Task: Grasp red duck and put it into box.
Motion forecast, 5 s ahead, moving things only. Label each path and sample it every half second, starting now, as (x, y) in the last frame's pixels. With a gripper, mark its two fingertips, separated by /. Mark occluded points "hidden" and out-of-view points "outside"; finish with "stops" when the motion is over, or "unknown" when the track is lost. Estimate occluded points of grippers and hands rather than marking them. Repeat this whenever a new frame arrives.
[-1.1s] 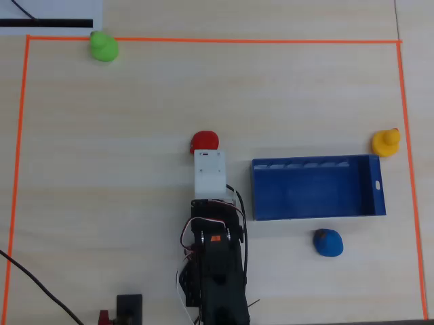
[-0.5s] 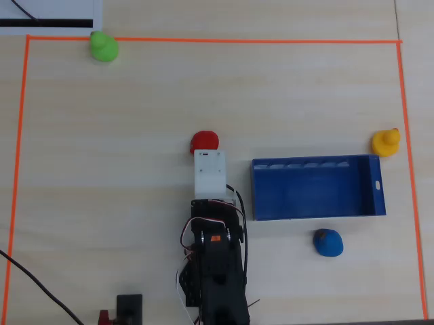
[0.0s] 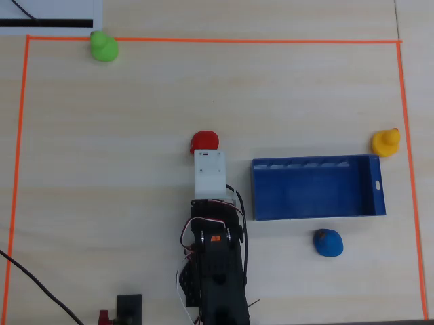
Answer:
gripper: (211, 202)/(211, 202) (211, 202)/(211, 202) (211, 202)/(211, 202) (210, 202)/(210, 202) (211, 161)/(194, 161) (211, 140)/(177, 135) (223, 145)/(190, 136) (223, 147)/(212, 144) (230, 133)/(225, 131) (318, 113)/(313, 109) (353, 190)/(350, 185)

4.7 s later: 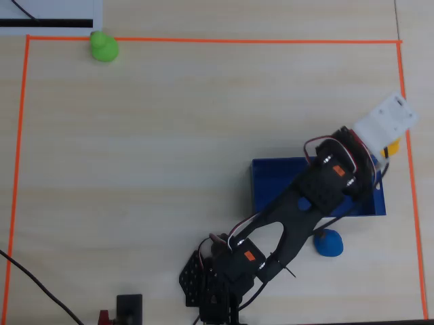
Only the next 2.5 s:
gripper: (354, 146)/(350, 141) (339, 203)/(336, 198) (341, 188)/(329, 167) (328, 156)/(327, 155) (222, 166)/(222, 166) (211, 200)/(211, 200)

